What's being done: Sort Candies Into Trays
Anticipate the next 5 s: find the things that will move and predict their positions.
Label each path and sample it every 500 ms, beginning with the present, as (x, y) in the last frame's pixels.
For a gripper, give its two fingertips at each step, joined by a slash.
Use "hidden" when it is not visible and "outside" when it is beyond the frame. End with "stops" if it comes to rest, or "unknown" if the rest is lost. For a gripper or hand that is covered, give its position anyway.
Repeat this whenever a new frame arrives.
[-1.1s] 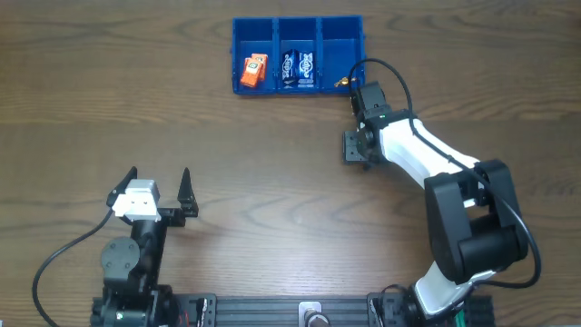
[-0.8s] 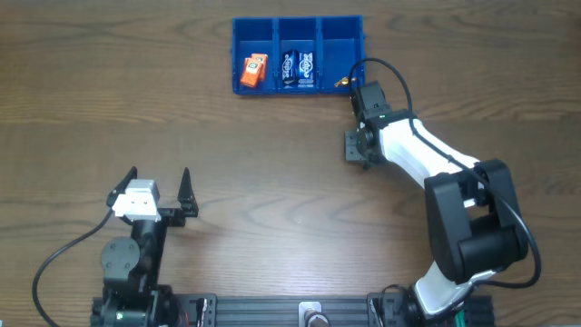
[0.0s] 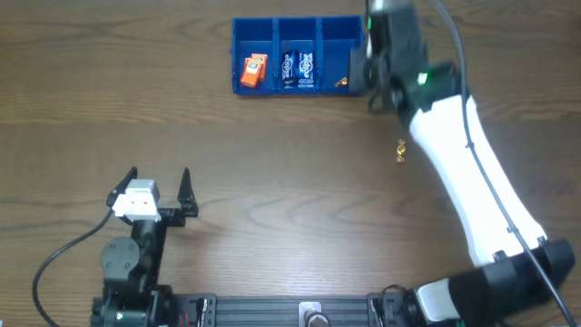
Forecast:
robot's right gripper: (363, 43)/(370, 43) (339, 32)/(345, 31) (325, 42)/(368, 38) (379, 74)/(430, 74) (384, 127)/(427, 133) (381, 139)/(419, 144) (385, 145)/(416, 149) (391, 145)/(414, 149) (392, 145)/(411, 148) (403, 145)/(405, 145) (374, 65)/(377, 66)

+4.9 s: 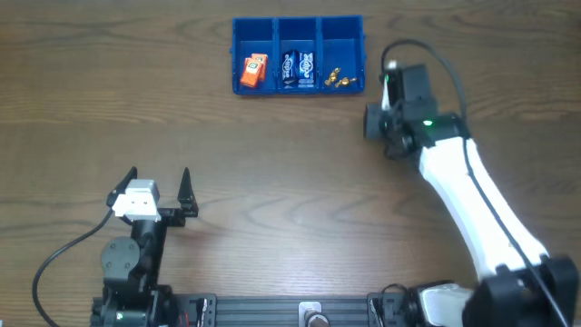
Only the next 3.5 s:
robot's right gripper: (377, 104)/(380, 104) (346, 27)/(350, 27) (323, 44)/(361, 42) (368, 21)/(424, 21) (417, 135)/(468, 143) (411, 162)/(461, 166) (405, 162)/(453, 164) (405, 162)/(453, 164)

